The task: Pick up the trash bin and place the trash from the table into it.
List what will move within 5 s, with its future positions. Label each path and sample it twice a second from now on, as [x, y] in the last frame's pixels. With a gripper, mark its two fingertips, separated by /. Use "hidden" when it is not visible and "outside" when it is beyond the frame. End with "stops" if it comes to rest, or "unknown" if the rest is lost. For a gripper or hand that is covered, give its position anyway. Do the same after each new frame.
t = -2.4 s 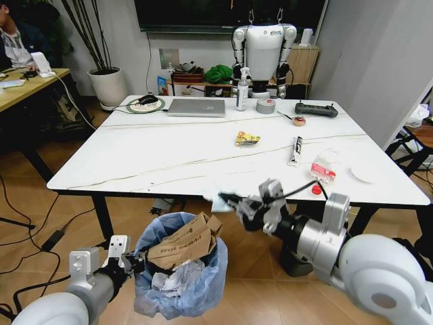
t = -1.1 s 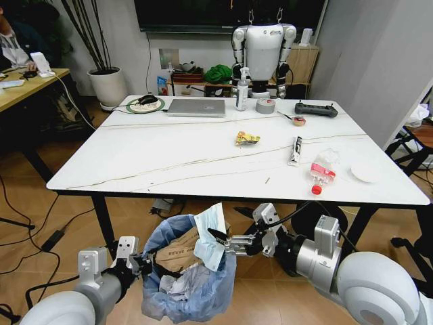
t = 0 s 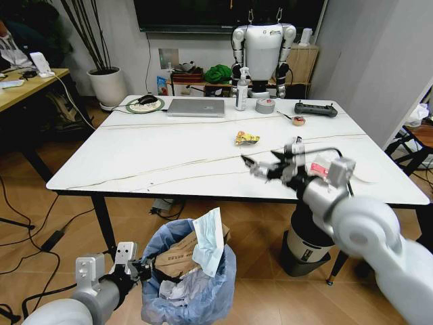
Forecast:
trash bin with blue liner: [189, 272] [192, 272] [195, 273] [196, 272] [195, 271] [193, 269] [191, 267] [188, 264] stops
light blue face mask: [208, 242] [208, 240] [208, 239] [208, 237] [208, 235] [206, 234] [203, 232] [201, 230] stops
yellow snack wrapper: [248, 139] [248, 139] [248, 139] [248, 139] [247, 139] [247, 138] [251, 138] [254, 139] [241, 142] [227, 146] [209, 174]
robot's left gripper: [155, 254]/[156, 254] [163, 254]/[163, 254] [163, 253]/[163, 253] [163, 251]/[163, 251] [163, 249]/[163, 249] [161, 248]/[162, 248] [159, 246]/[159, 246] [156, 244]/[156, 244] stops
robot's right gripper: [264, 168]/[238, 176] [287, 137]/[265, 133] [270, 139]/[250, 133] [265, 136]/[245, 131] [265, 139]/[246, 135] [258, 141]/[251, 139] [254, 140]/[254, 140] [263, 133]/[263, 133] [248, 130]/[248, 130] [246, 124]/[245, 124] [219, 158]/[219, 158]

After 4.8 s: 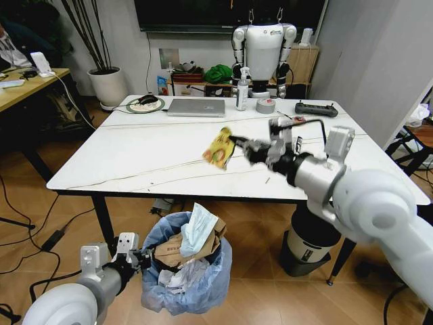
trash bin with blue liner: [187, 263] [187, 265] [189, 263] [190, 268] [193, 272] [196, 274] [198, 273] [199, 273] stops
light blue face mask: [198, 230] [198, 230] [200, 228] [200, 233] [203, 236] [207, 239] [209, 238] [210, 237] stops
yellow snack wrapper: [219, 148] [194, 213] [181, 238] [174, 269] [175, 278] [178, 281] [179, 280] stops
clear plastic bottle with red label and cap: hidden [324, 170] [324, 170] [324, 170] [324, 170] [324, 170] [324, 170] [324, 170] [323, 169] [321, 168] [310, 146]
robot's left gripper: [155, 245]/[155, 245] [155, 247]/[155, 247] [156, 248]/[156, 248] [158, 252]/[158, 252] [161, 257]/[161, 257] [163, 257]/[163, 257] [167, 254]/[167, 254] [168, 254]/[168, 254] [166, 252]/[166, 252] stops
robot's right gripper: [232, 139]/[232, 139] [205, 205]/[205, 205] [190, 223]/[190, 223] [194, 220]/[182, 229] [243, 161]/[217, 167] [302, 147]/[275, 144] [332, 174]/[304, 166] [332, 188]/[303, 182] [323, 190]/[305, 186] [320, 189]/[313, 187] [326, 179]/[319, 177]

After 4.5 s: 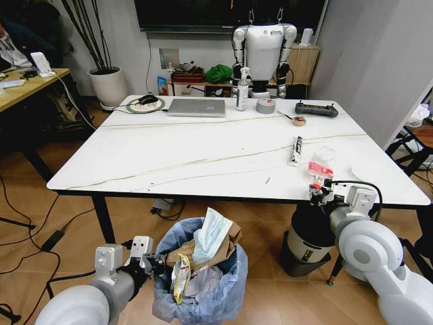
trash bin with blue liner: [200, 271] [199, 270] [196, 267] [191, 259] [190, 255] [190, 252] [190, 250] [190, 250] [191, 255] [195, 263] [196, 264]
light blue face mask: [211, 235] [210, 234] [207, 232] [199, 223] [197, 220] [197, 218] [196, 215] [195, 215] [194, 221] [199, 227] [200, 228]
yellow snack wrapper: [181, 278] [179, 277] [177, 274] [172, 265] [172, 262] [172, 259] [172, 257] [171, 258] [170, 262] [173, 271] [174, 272]
clear plastic bottle with red label and cap: [321, 168] [310, 146] [286, 131] [224, 148] [199, 175] [190, 201] [181, 226] [175, 246] [175, 257] [179, 266] [180, 267]
long black and white wrapper: [296, 151] [296, 151] [296, 151] [296, 151] [296, 151] [296, 151] [296, 151] [296, 151] [296, 151] [296, 151] [286, 152]
round white plastic lid: [365, 173] [365, 173] [365, 173] [365, 173] [365, 173] [365, 173] [365, 173] [365, 173] [365, 173] [365, 173] [354, 174]
robot's left gripper: [168, 252]/[168, 252] [167, 251]/[167, 251] [164, 249]/[164, 249] [157, 243]/[157, 243] [156, 242]/[157, 242] [155, 238]/[155, 238] [158, 237]/[158, 237] [158, 237]/[158, 237] [158, 243]/[158, 243] [162, 250]/[162, 250] [163, 250]/[163, 250]
robot's right gripper: [320, 189]/[313, 187] [326, 179]/[319, 177] [289, 154]/[282, 155] [241, 188]/[235, 192] [226, 208]/[221, 213] [215, 229]/[210, 236] [208, 249]/[203, 256] [213, 243]/[199, 267] [264, 162]/[237, 173] [330, 166]/[298, 168] [334, 170]/[301, 172]

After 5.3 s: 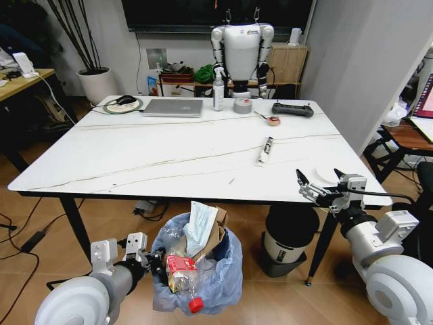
trash bin with blue liner: [197, 264] [199, 267] [197, 267] [198, 266] [199, 266] [199, 265] [198, 263] [198, 262] [195, 259] [194, 255] [193, 252]
light blue face mask: [200, 229] [203, 232] [202, 231] [202, 231] [203, 230] [203, 229] [202, 227] [202, 226] [199, 224] [196, 221] [193, 218]
yellow snack wrapper: [175, 272] [177, 276] [175, 275] [175, 275] [176, 274] [176, 273] [175, 271] [175, 269] [172, 266] [172, 262] [170, 259]
clear plastic bottle with red label and cap: [181, 267] [183, 271] [181, 271] [182, 271] [182, 270] [183, 269] [182, 267] [182, 265] [179, 262] [178, 259] [177, 255]
long black and white wrapper: [265, 151] [254, 151] [254, 151] [254, 151] [254, 151] [254, 151] [253, 150] [248, 144] [242, 134] [218, 150] [205, 177]
round white plastic lid: [329, 174] [320, 174] hidden hidden [320, 174] stops
robot's left gripper: [163, 250]/[164, 250] [166, 252]/[166, 252] [164, 250]/[164, 250] [164, 250]/[164, 250] [166, 250]/[166, 250] [166, 249]/[166, 249] [165, 247]/[165, 247] [166, 247]/[166, 247] [163, 244]/[163, 244] [162, 243]/[162, 243] [160, 240]/[160, 240]
robot's right gripper: [332, 171]/[300, 172] [319, 157]/[290, 156] [292, 137]/[267, 135] [269, 144]/[246, 142] [266, 151]/[243, 149] [259, 153]/[236, 150] [256, 155]/[242, 153] [252, 154]/[250, 154] [247, 137]/[247, 137] [238, 155]/[238, 155] [225, 199]/[225, 199]

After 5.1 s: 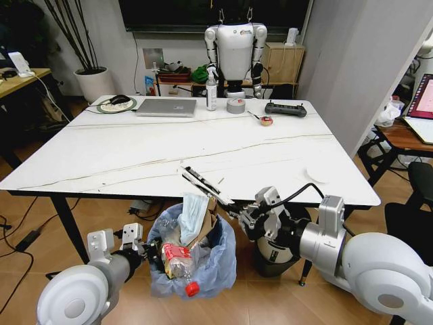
long black and white wrapper: [205, 186] [194, 206] [196, 232] [198, 227] [202, 226] [203, 235] [204, 235] [203, 234] [203, 235] [203, 238] [204, 244]
robot's right gripper: [225, 206]/[225, 206] [217, 232]/[217, 233] [215, 238]/[212, 242] [225, 228]/[210, 247] [229, 227]/[208, 255] [236, 230]/[214, 252] [238, 227]/[214, 246] [235, 213]/[211, 231] [234, 216]/[210, 235] [238, 213]/[214, 231] [268, 167]/[240, 174]

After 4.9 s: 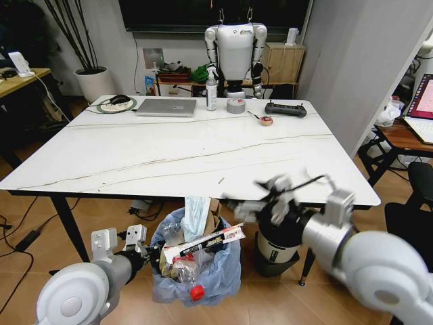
trash bin with blue liner: [196, 257] [195, 261] [195, 260] [196, 259] [196, 258] [196, 256] [197, 256] [196, 254] [198, 259] [201, 263] [205, 264]
light blue face mask: [196, 221] [196, 223] [197, 223] [197, 222] [197, 221] [197, 219] [197, 219] [196, 217] [199, 222] [202, 226] [205, 228]
yellow snack wrapper: [168, 261] [167, 265] [167, 264] [168, 262] [168, 261] [168, 260] [168, 260] [168, 258] [170, 263] [174, 266] [178, 268]
clear plastic bottle with red label and cap: [181, 258] [181, 263] [181, 262] [181, 260] [181, 259] [181, 258] [182, 258] [181, 256] [185, 261] [188, 265] [191, 266]
long black and white wrapper: [204, 243] [205, 249] [205, 247] [205, 245] [205, 244] [205, 243] [206, 243] [205, 241] [207, 246] [211, 249] [215, 250]
round white plastic lid: [320, 174] [320, 174] [320, 174] [320, 174] [319, 175] [318, 175] [316, 174] [276, 162] [239, 173] [225, 198] [209, 207]
robot's left gripper: [163, 244]/[163, 244] [162, 247]/[162, 247] [163, 246]/[163, 246] [163, 245]/[163, 245] [163, 244]/[163, 244] [163, 243]/[163, 242] [163, 242]/[164, 242] [162, 240]/[162, 240] [164, 245]/[164, 245] [168, 249]/[169, 249] [173, 249]/[173, 249]
robot's right gripper: [255, 180]/[229, 192] [318, 154]/[292, 150] [335, 157]/[315, 155] [336, 166]/[319, 165] [335, 170]/[323, 169] [331, 175]/[323, 174] [327, 174]/[326, 174] [293, 155]/[293, 155] [247, 167]/[247, 167] [233, 190]/[233, 191] [219, 192]/[219, 192]

